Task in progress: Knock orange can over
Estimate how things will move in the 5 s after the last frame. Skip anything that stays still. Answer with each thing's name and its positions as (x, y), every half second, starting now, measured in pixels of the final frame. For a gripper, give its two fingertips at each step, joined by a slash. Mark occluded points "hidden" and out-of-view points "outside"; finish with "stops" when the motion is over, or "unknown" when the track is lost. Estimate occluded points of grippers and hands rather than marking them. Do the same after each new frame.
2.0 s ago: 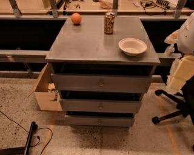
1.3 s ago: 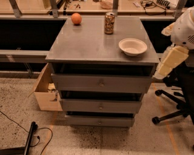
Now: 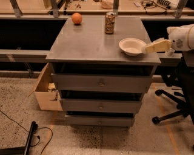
robot gripper: (144, 51)/(146, 47) (139, 45)/(142, 41) (135, 38)/(138, 35) (130, 32)/(133, 29) (122, 27)/(125, 24) (115, 25)/(118, 21) (110, 25)/(114, 21) (106, 25)/(110, 20) (102, 24)/(107, 19) (100, 23)/(105, 19) (101, 22)/(106, 19)

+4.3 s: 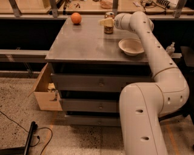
orange can: (109, 23) (109, 23) (109, 23) (109, 22) (109, 19) (116, 14) (119, 12) (119, 12) (119, 15) (118, 17) (116, 18)
robot gripper: (99, 23)/(105, 19) (100, 22)/(105, 19) (102, 22)/(106, 19) (103, 21)/(106, 18) (103, 18)/(107, 15) (109, 13)/(112, 10) (111, 11)/(114, 9) (112, 12)/(114, 10) (112, 15)/(114, 13) (110, 17)/(113, 15) (108, 18)/(110, 15)

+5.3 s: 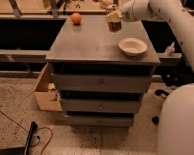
orange can: (114, 18) (107, 20) (102, 22) (98, 27) (94, 32) (95, 35) (95, 38) (96, 41) (91, 45) stops
robot gripper: (106, 19)/(108, 16) (100, 22)/(102, 19) (95, 26)/(97, 23) (92, 31)/(94, 27) (90, 37)/(92, 32) (91, 41)/(93, 36) (91, 44)/(93, 38) (92, 47)/(94, 41) (92, 52)/(94, 41) (91, 53)/(93, 41) (91, 51)/(93, 40)

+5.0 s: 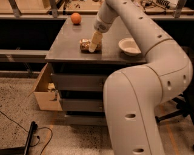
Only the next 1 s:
robot gripper: (91, 51)/(93, 40) (99, 42)/(101, 34) (111, 35)/(113, 30)

